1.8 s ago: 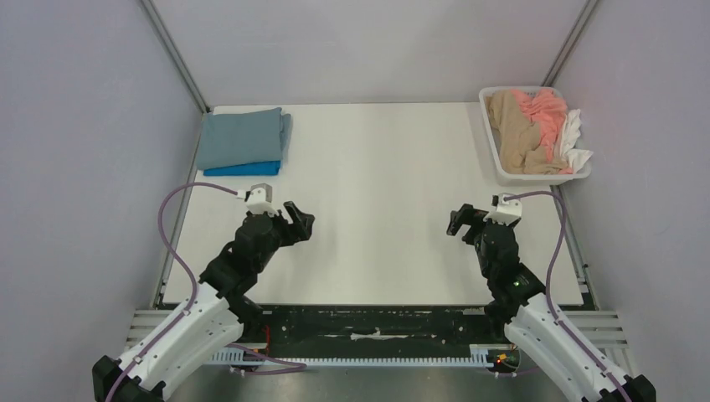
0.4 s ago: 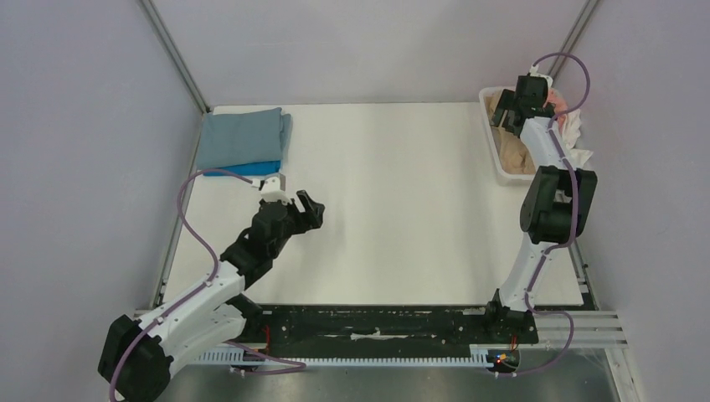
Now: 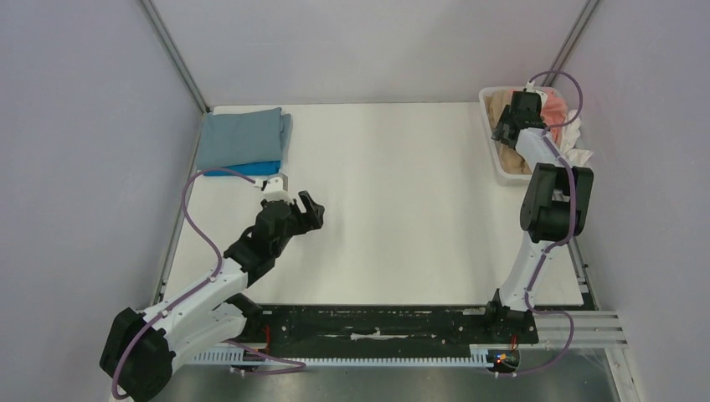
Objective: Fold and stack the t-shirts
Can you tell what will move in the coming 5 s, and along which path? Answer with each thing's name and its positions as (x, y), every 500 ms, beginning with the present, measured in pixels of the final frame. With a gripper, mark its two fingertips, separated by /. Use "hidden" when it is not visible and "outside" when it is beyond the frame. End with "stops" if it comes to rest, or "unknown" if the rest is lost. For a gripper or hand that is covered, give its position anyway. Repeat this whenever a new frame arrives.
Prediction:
tan t-shirt: (519, 135) (518, 129) (522, 89) (522, 105) (522, 121) (522, 128) (522, 126) (528, 106) (537, 69) (531, 125) (536, 131)
salmon pink t-shirt: (546, 120) (549, 120) (547, 131) (539, 128) (531, 126) (528, 124) (528, 124) (527, 120) (525, 111) (518, 113) (525, 121)
white t-shirt: (571, 142) (570, 144) (522, 155) (522, 156) (523, 157) (524, 158) (524, 158) (525, 156) (528, 152) (520, 157) (519, 158)
robot's right gripper: (503, 137)/(521, 143) (526, 122)/(527, 122) (546, 53)/(547, 53) (550, 59)/(552, 59) (535, 109)/(558, 116) (533, 78)/(566, 78) (544, 96)/(546, 96) (567, 61)/(568, 61) (593, 15)/(594, 15) (557, 108)/(576, 115) (509, 86)/(547, 68)

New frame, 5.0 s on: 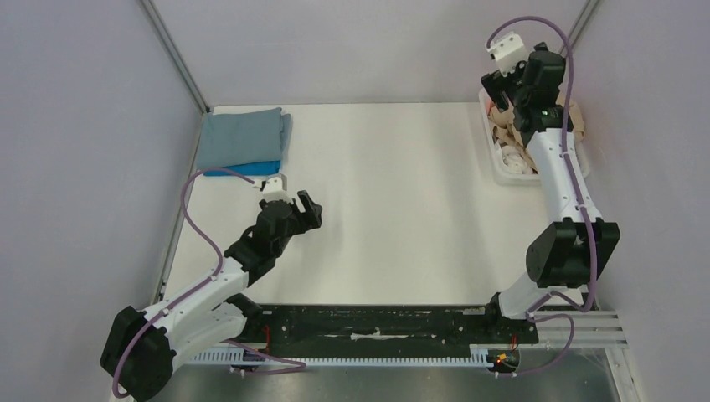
tan t-shirt: (537, 131) (546, 127) (546, 126) (554, 123) (600, 114) (597, 114) (562, 115) (551, 77) (499, 96) (430, 156) (390, 210)
salmon pink t-shirt: (526, 122) (547, 135) (547, 135) (546, 135) (539, 131) (534, 129) (530, 128) stops
robot's left gripper: (295, 211)/(319, 206) (296, 213)/(320, 208) (295, 213)/(319, 209) (295, 213)/(319, 208) (295, 212)/(319, 207) (295, 211)/(319, 206) (294, 211)/(319, 206) (294, 211)/(319, 206) (294, 209)/(318, 204) (287, 216)/(310, 210) (281, 232)/(304, 225)
robot's right gripper: (507, 90)/(543, 70) (498, 134)/(520, 109) (517, 125)/(526, 116) (541, 94)/(542, 94) (661, 14)/(661, 14) (586, 8)/(587, 8) (595, 47)/(596, 47) (595, 12)/(596, 12) outside (397, 95)/(397, 95) (417, 170)/(435, 170)

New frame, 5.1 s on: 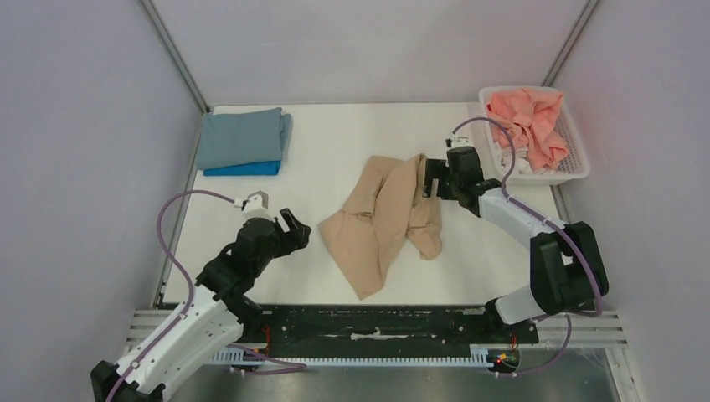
tan t-shirt: (384, 219) (384, 219) (384, 219) (387, 212) (392, 201) (395, 185) (380, 153) (380, 166) (382, 195) (380, 216) (380, 219)
robot's left gripper: (285, 235)/(308, 228) (338, 272)/(358, 275) (363, 290)/(378, 300) (367, 273)/(367, 273) (319, 248)/(319, 248) (305, 180)/(305, 180) (252, 102)/(252, 102) (185, 88)/(185, 88) (278, 83)/(278, 83) (290, 140)/(291, 139) (282, 142)/(305, 136)
robot's right gripper: (424, 187)/(453, 188) (384, 201)/(400, 171) (365, 217)/(363, 188) (372, 192)/(372, 188) (394, 158)/(394, 157) (428, 124)/(429, 123) (505, 51)/(506, 51) (577, 46)/(579, 45) (477, 37)/(478, 37) (418, 133)/(423, 132) (410, 123)/(437, 119)

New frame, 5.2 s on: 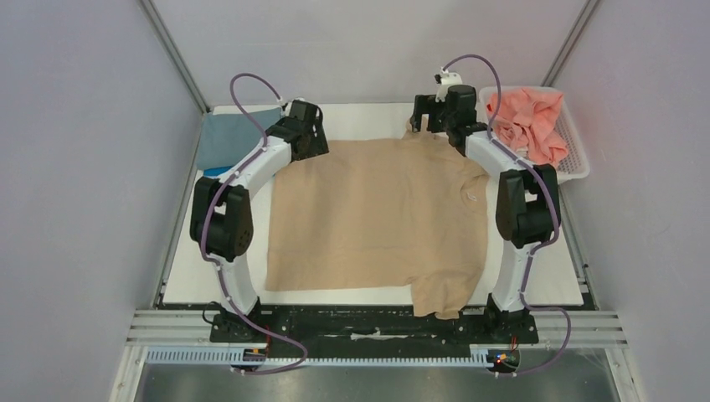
tan t-shirt: (380, 219) (381, 218) (383, 213) (385, 205) (386, 200) stops
robot's left gripper: (297, 157)/(321, 151) (306, 185)/(329, 180) (307, 194)/(329, 187) (311, 179)/(333, 171) (312, 167)/(333, 159) (293, 186)/(316, 176) (259, 260)/(280, 245) (271, 254)/(278, 248) (277, 246)/(277, 246) stops
robot's right gripper: (413, 120)/(441, 117) (418, 138)/(442, 143) (441, 166)/(465, 178) (436, 124)/(460, 134) (435, 112)/(458, 120) (422, 121)/(453, 120) (427, 207)/(458, 205) (428, 207)/(459, 205) (430, 211)/(461, 209) (410, 277)/(435, 260) (426, 305)/(440, 294)

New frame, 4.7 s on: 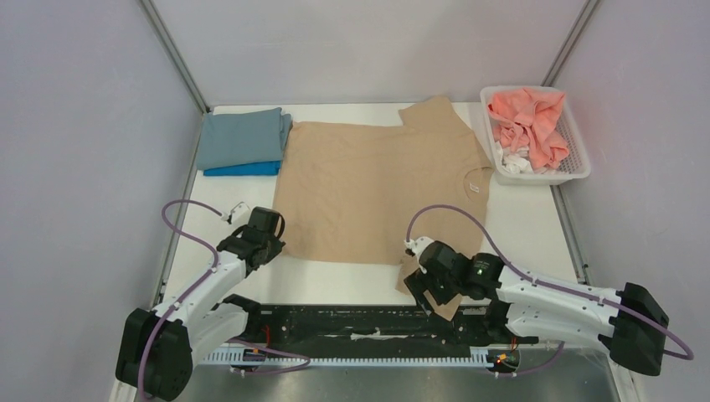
tan t-shirt: (386, 199) (387, 200) (387, 204) (387, 199) (387, 188) (386, 178) stops
robot's left gripper: (274, 248)/(274, 248) (273, 251)/(273, 251) (274, 265)/(274, 265) (281, 248)/(281, 248) (280, 226)/(280, 226) (279, 199)/(279, 199) (281, 193)/(281, 193) (277, 187)/(294, 170) (294, 214)/(313, 200) stops
robot's right gripper: (418, 307)/(440, 288) (434, 299)/(436, 298) (451, 306)/(452, 305) (439, 253)/(440, 253) (442, 228)/(443, 227) (446, 195)/(447, 195) (442, 178)/(443, 177) (433, 168)/(462, 157) (452, 217)/(483, 208) (469, 172)/(501, 176) (467, 217)/(499, 221)

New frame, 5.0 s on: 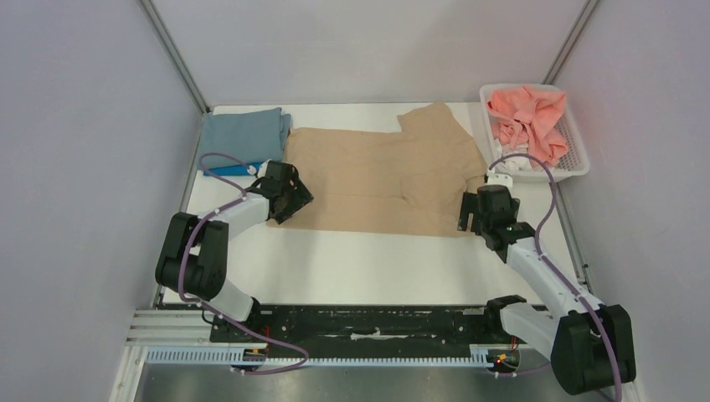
robot's right gripper: (466, 220)/(497, 224) (472, 234)/(489, 237) (480, 229)/(483, 230) (488, 213)/(490, 212) (494, 201)/(495, 199) (521, 209)/(540, 181) (469, 180)/(504, 179) (468, 221)/(495, 219) (490, 221)/(491, 221) (477, 207)/(478, 207) (487, 206)/(487, 206)

